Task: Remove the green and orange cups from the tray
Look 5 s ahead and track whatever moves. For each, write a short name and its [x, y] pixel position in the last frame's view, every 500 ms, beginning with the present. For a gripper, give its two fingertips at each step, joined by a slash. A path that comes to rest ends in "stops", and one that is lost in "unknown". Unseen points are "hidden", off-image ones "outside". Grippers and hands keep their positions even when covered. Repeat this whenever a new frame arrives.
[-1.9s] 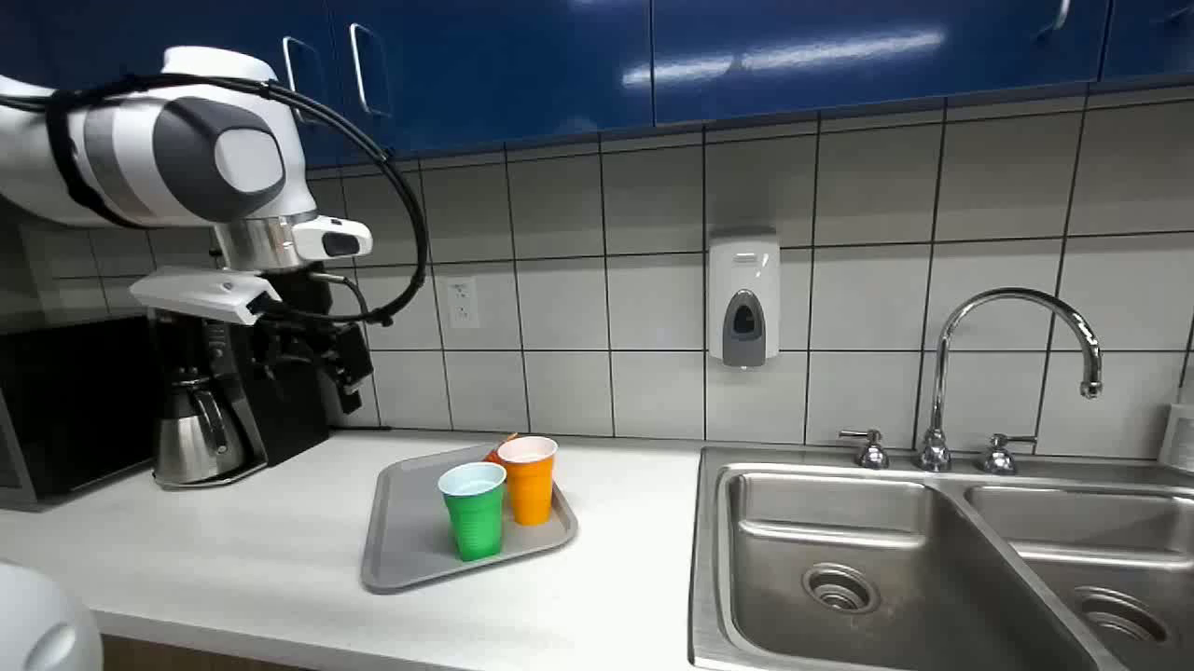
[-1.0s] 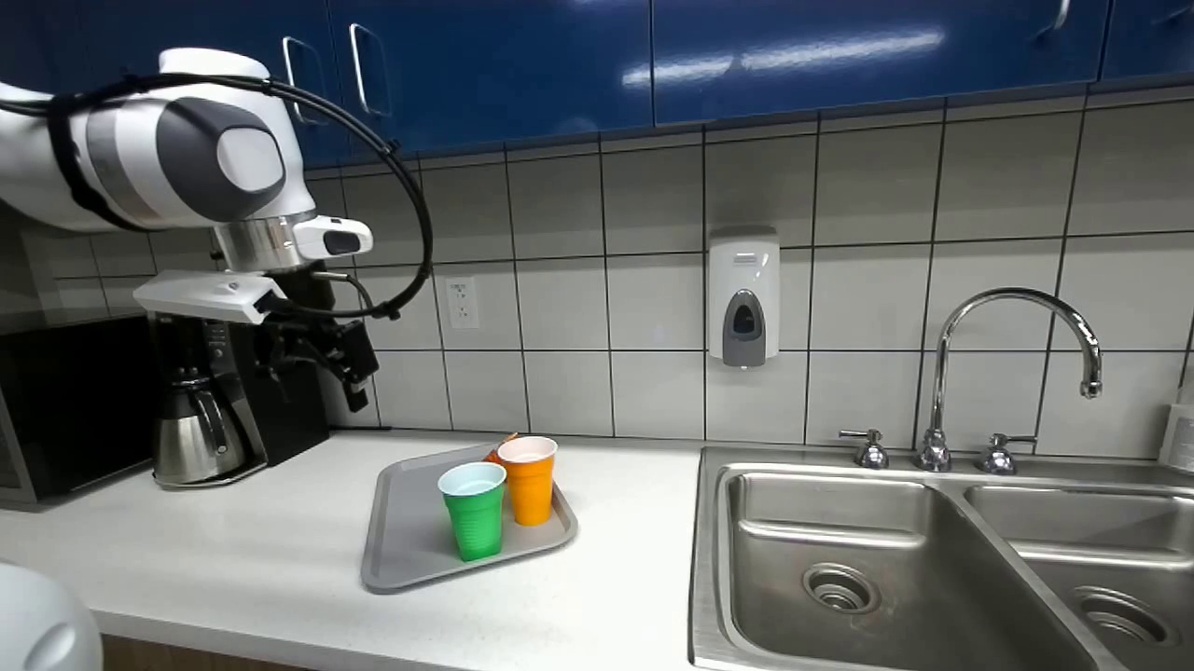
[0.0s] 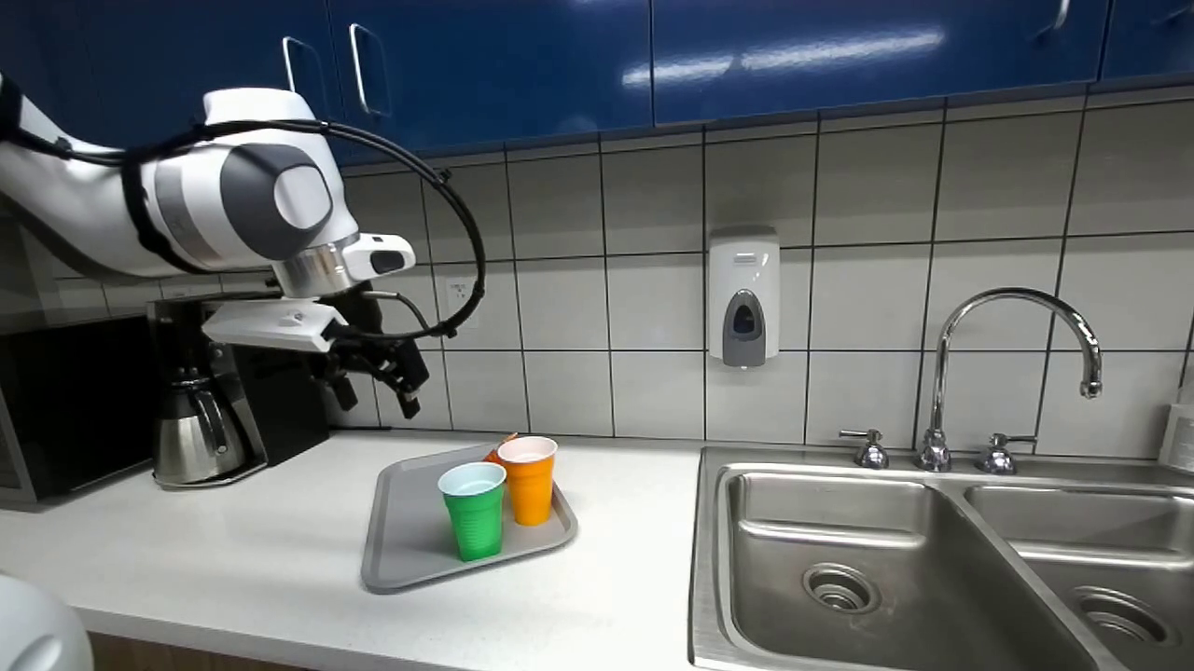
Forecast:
green cup: [474, 511] [474, 511] [474, 511] [474, 511] [474, 511] [474, 511] [476, 509] [478, 507] [478, 504] [469, 499] [459, 488]
gripper: [413, 411]/[353, 407] [432, 422]/[374, 417] [443, 427]/[385, 424] [458, 440]/[402, 437] [468, 455]/[415, 452] [472, 471]/[419, 468] [476, 480]/[423, 476] [473, 486]/[438, 483] [460, 486]/[455, 485] [454, 480]/[451, 479] [438, 466]/[436, 466]

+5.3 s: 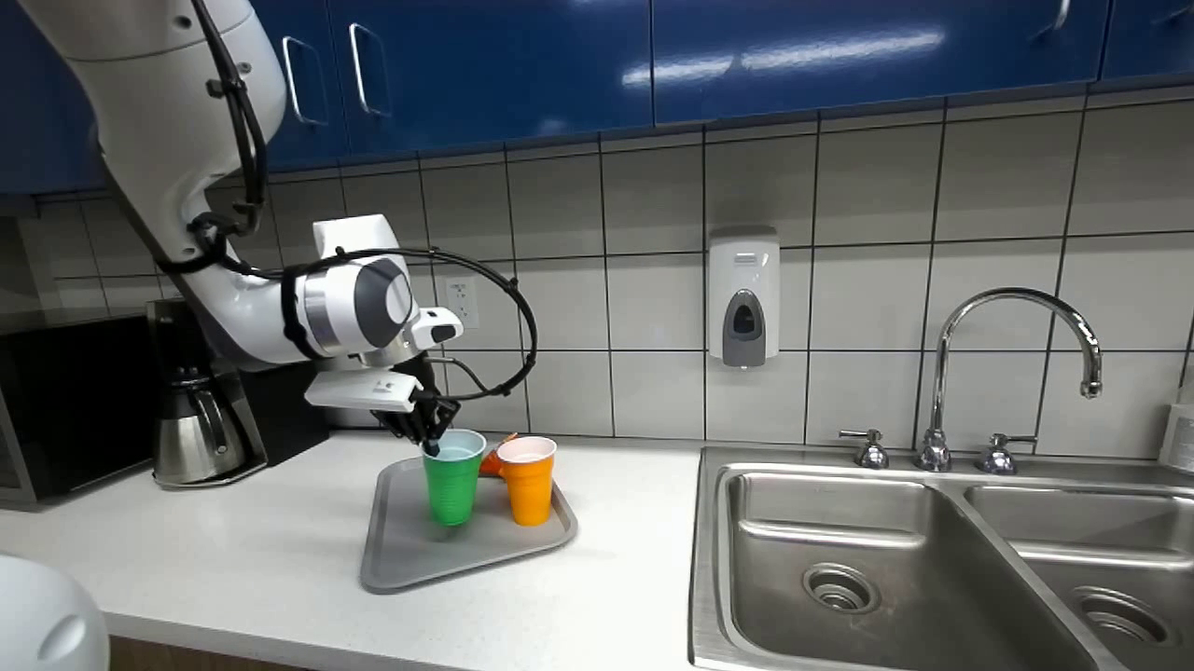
green cup: [453, 475] [448, 473] [445, 480] [449, 494] [458, 512] [465, 534] [466, 555] [466, 573] stops
gripper: [433, 455]/[431, 455] [428, 450]/[425, 450] [424, 456]/[422, 456] [427, 468]/[424, 468] [439, 486]/[436, 485] [444, 507]/[441, 507] [444, 527]/[441, 527] [444, 544]/[440, 544] [461, 540]/[425, 541] [472, 515]/[412, 516] [468, 477]/[408, 480]

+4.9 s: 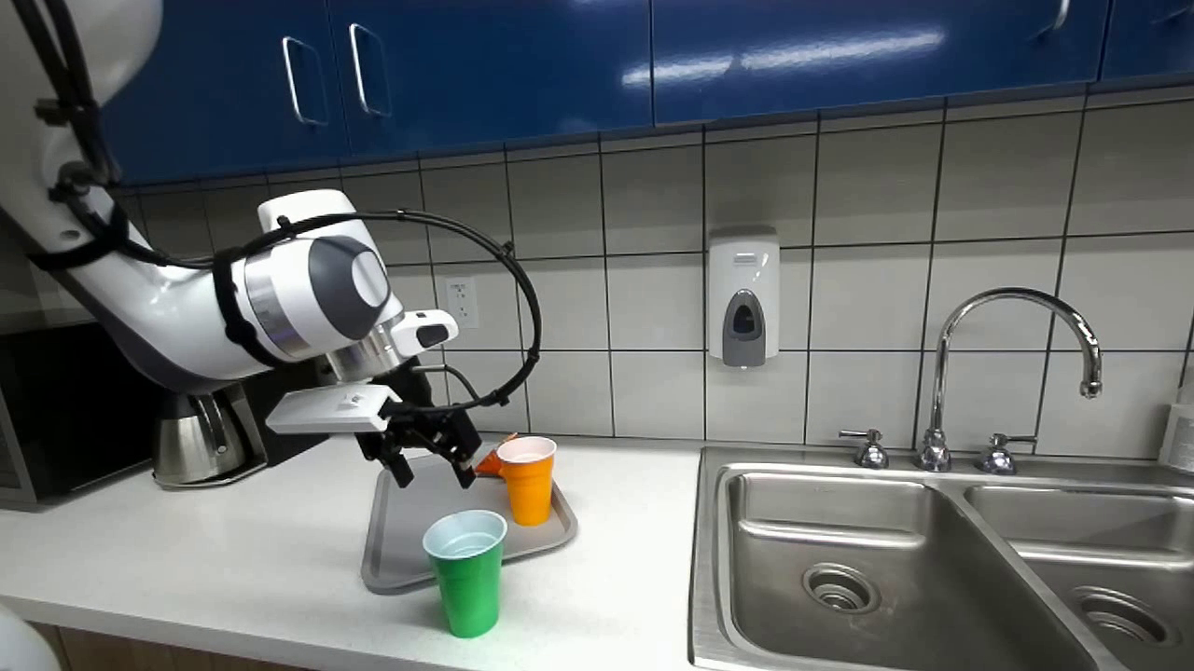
gripper: [468, 482]/[409, 484] [468, 459]/[410, 462] [484, 444]/[427, 446] [504, 441]/[450, 441] [520, 437]/[469, 436] [525, 436]/[475, 434] [525, 435]/[477, 430] [529, 440]/[482, 435] [526, 452]/[479, 448] [531, 462]/[486, 458] [520, 466]/[501, 464]

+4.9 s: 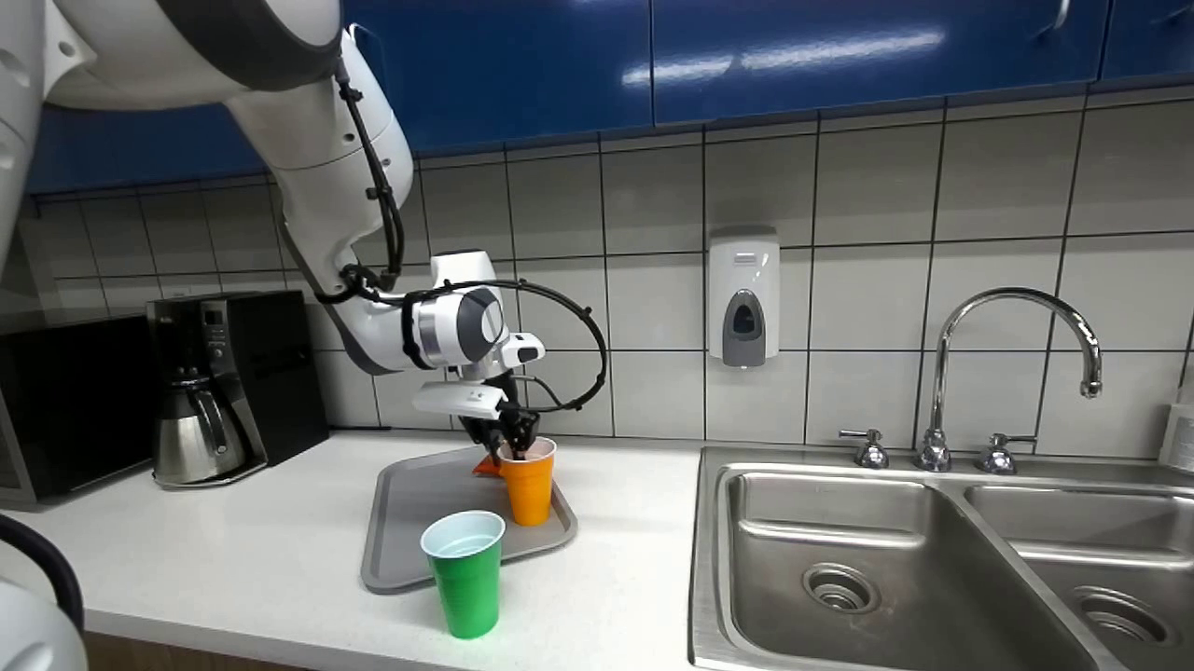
orange cup: [528, 479] [530, 471] [533, 461] [539, 453] [559, 453] [583, 456] [600, 464] [610, 478] stops
gripper: [522, 466]/[500, 464] [513, 461]/[511, 461] [513, 452]/[512, 452] [522, 440]/[521, 440] [542, 440]/[540, 440] [565, 441]/[564, 441] [589, 450]/[587, 449] [595, 464]/[594, 464] [604, 469]/[587, 468] [618, 463]/[575, 461] [619, 452]/[572, 450]

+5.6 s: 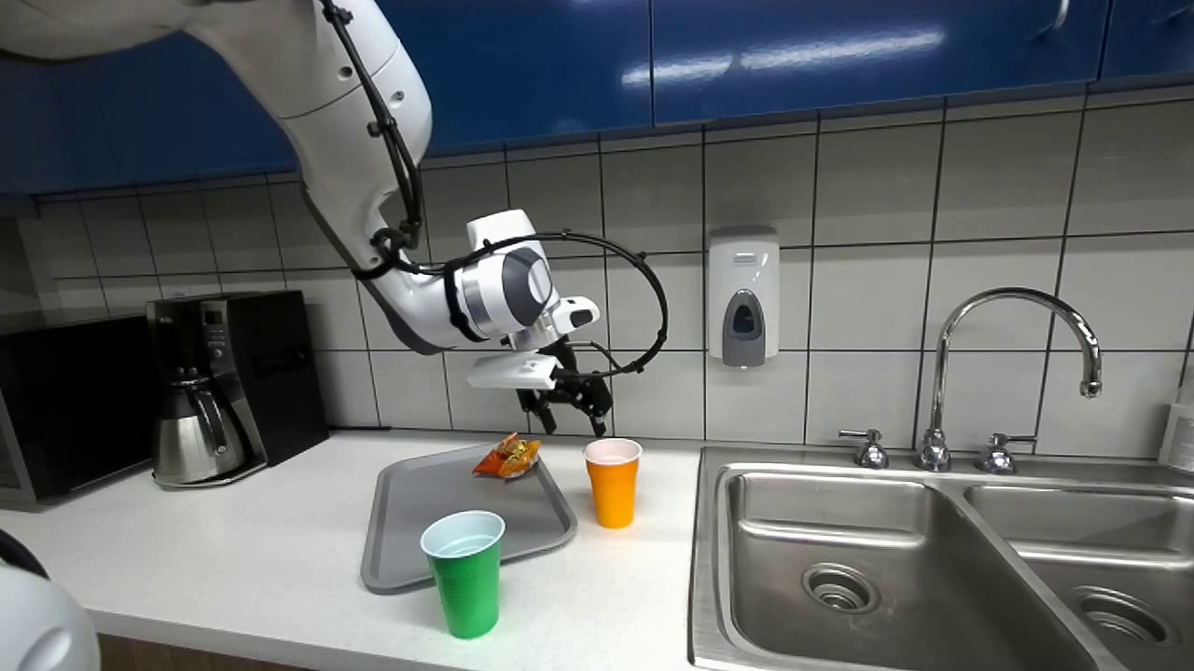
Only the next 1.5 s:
gripper: [601, 434]/[554, 433] [567, 431]/[519, 431] [531, 424]/[482, 423] [497, 419]/[446, 420]

